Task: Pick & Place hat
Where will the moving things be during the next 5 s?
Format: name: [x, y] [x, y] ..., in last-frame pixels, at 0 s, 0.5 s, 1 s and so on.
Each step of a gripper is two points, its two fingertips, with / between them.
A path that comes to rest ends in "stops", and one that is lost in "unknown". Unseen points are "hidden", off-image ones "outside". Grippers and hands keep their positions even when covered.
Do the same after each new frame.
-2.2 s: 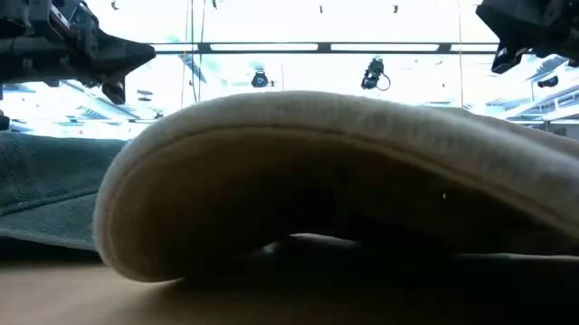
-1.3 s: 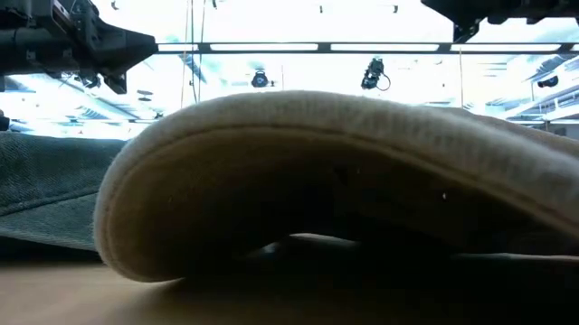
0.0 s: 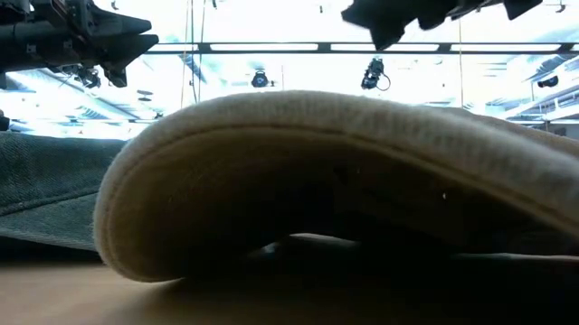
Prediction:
green denim cap: hidden hidden hidden hidden hidden [390, 84] [443, 116] hidden hidden hidden hidden
robot's left gripper: [158, 38]/[151, 26] [159, 41]/[152, 27] [159, 44]/[152, 30] [160, 51]/[153, 37] [160, 52]/[153, 38] [160, 55]/[153, 41] [160, 58]/[154, 45] [160, 66]/[154, 53] stops
robot's right gripper: [352, 6]/[342, 18] [327, 111]/[319, 118] [328, 193]/[323, 189] [327, 193]/[327, 192] [317, 139]/[317, 139] [393, 72]/[393, 72] [414, 140]/[414, 140] [427, 170]/[423, 168] [428, 154]/[417, 149] [394, 38]/[380, 49] [474, 32]/[433, 68]

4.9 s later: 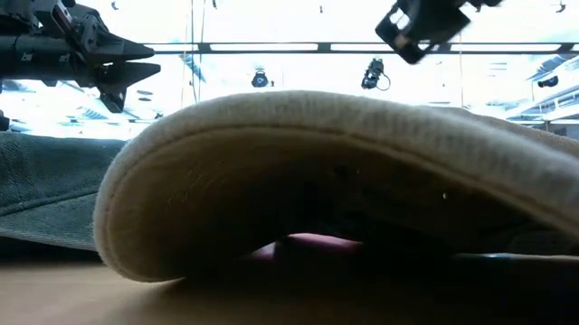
beige cap: [344, 182] [348, 184] [352, 185] [329, 175] [300, 163] [277, 156] [281, 174] [282, 182] stops
robot's left gripper: [160, 68]/[154, 54] [160, 72]/[154, 58] [159, 74]/[154, 60] [159, 74]/[154, 60] [160, 74]/[154, 59] [160, 73]/[154, 58] [160, 73]/[154, 58] [160, 73]/[154, 58] [160, 53]/[157, 41] [144, 119]/[142, 111] [120, 168]/[128, 162]
robot's right gripper: [447, 3]/[414, 37] [569, 92]/[462, 154] [521, 173]/[486, 181] [379, 16]/[379, 17] [305, 86]/[305, 86] [277, 150]/[277, 149] [283, 166]/[284, 165] [277, 152]/[281, 147] [281, 59]/[284, 58] [303, 53]/[304, 58] [309, 52]/[309, 59]

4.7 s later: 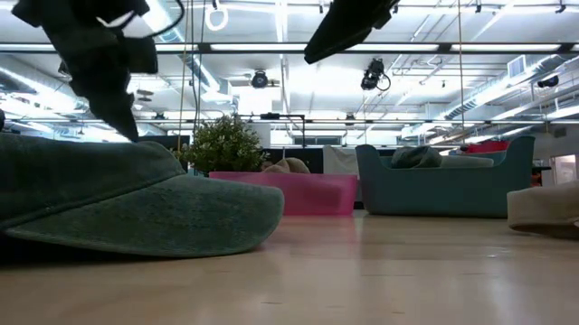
beige cap: hidden hidden hidden hidden [174, 107] [210, 123] [230, 131] [242, 131] [254, 131] [261, 131] [269, 125]
green denim cap: [122, 197] [122, 197] [127, 197] [131, 198] stops
robot's left gripper: [137, 141]/[136, 136] [103, 174]/[113, 167] [101, 175]/[116, 166] [114, 191]/[120, 188] [173, 91]/[173, 91] [191, 129]/[191, 129] [205, 127]/[205, 128] [216, 124]/[216, 124] [221, 120]/[221, 121] [227, 119]/[226, 119] [234, 109]/[230, 119]
robot's right gripper: [308, 53]/[308, 59] [310, 54]/[310, 61] [312, 57]/[311, 62] [313, 58]/[311, 62] [291, 45]/[282, 46] [268, 35]/[261, 38] [253, 79]/[248, 76] [256, 97]/[249, 101] [269, 111]/[265, 119] [267, 121]/[267, 121] [270, 126]/[270, 127]

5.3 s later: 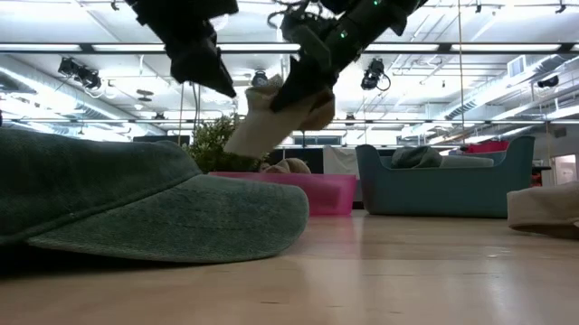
beige cap: [279, 116] [289, 134] [289, 163] stops
green denim cap: [136, 199] [136, 199] [136, 199] [136, 199] [136, 199] [136, 199] [162, 186] [229, 153] [295, 121] [336, 107] [339, 118]
robot's left gripper: [232, 82]/[235, 94] [230, 82]/[236, 90] [229, 84]/[236, 92] [227, 86]/[235, 92] [200, 108]/[205, 107] [163, 101]/[175, 79] [167, 164]/[190, 137] [204, 182]/[212, 173] [299, 91]/[299, 91] [325, 79]/[325, 79] [335, 90]/[334, 90]
robot's right gripper: [272, 106]/[273, 107] [280, 125]/[281, 125] [269, 168]/[271, 169] [266, 157]/[275, 159] [297, 58]/[300, 66] [374, 46]/[363, 60] [401, 59]/[382, 75] [394, 50]/[375, 66] outside [346, 22]/[328, 37] [365, 61]/[338, 72]

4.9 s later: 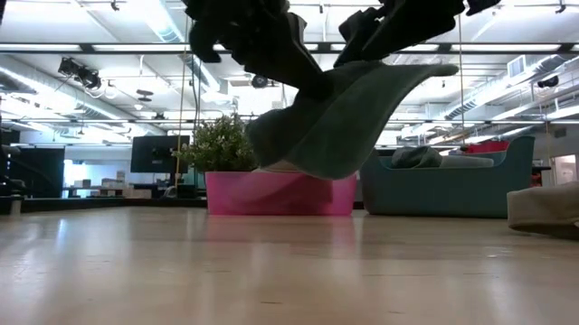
green denim cap: [337, 118] [345, 118] [366, 126] [403, 142] [417, 151] [430, 160] [440, 167] [437, 163] [434, 159] stops
robot's left gripper: [330, 93]/[330, 93] [340, 87]/[340, 87] [337, 94]/[341, 94] [322, 90]/[333, 90] [318, 95]/[329, 95] [315, 98]/[327, 98] [313, 101]/[324, 101] [283, 93]/[291, 91] [123, 97]/[121, 88] [10, 105]/outside outside
robot's right gripper: [366, 55]/[339, 68] [368, 91]/[357, 94] [367, 97]/[366, 97] [381, 118]/[381, 118] [413, 77]/[414, 77] [418, 150]/[419, 150] [411, 161]/[413, 161] [395, 135]/[410, 134] [361, 95]/[372, 98] [359, 51]/[359, 65] [360, 50]/[359, 63]

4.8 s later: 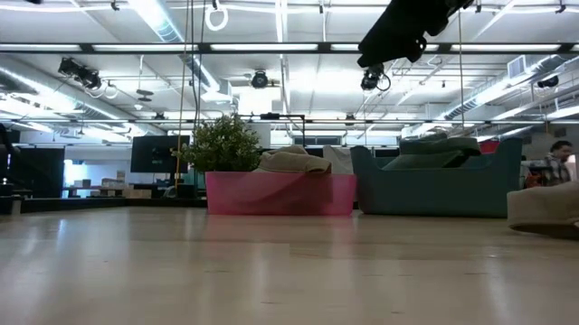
dark green cap: hidden hidden hidden hidden [183, 110] [230, 120] [264, 119] [274, 111] [287, 132] [343, 128] [407, 96]
robot's left gripper: outside outside outside outside [205, 123]/[205, 122] [256, 115]/[257, 114] [258, 111]/[258, 110] [273, 102]/[273, 101] [274, 103]/[275, 101] [271, 108]/[278, 104] [267, 113]/[274, 109]
robot's right gripper: [360, 50]/[359, 63] [360, 50]/[359, 63] [360, 50]/[359, 63] [328, 46]/[327, 58] [261, 12]/[260, 32] [278, 104]/[282, 117] [264, 80]/[268, 95] [286, 118]/[288, 128] [297, 141]/[297, 141] [324, 131]/[324, 131] [418, 83]/[417, 83]

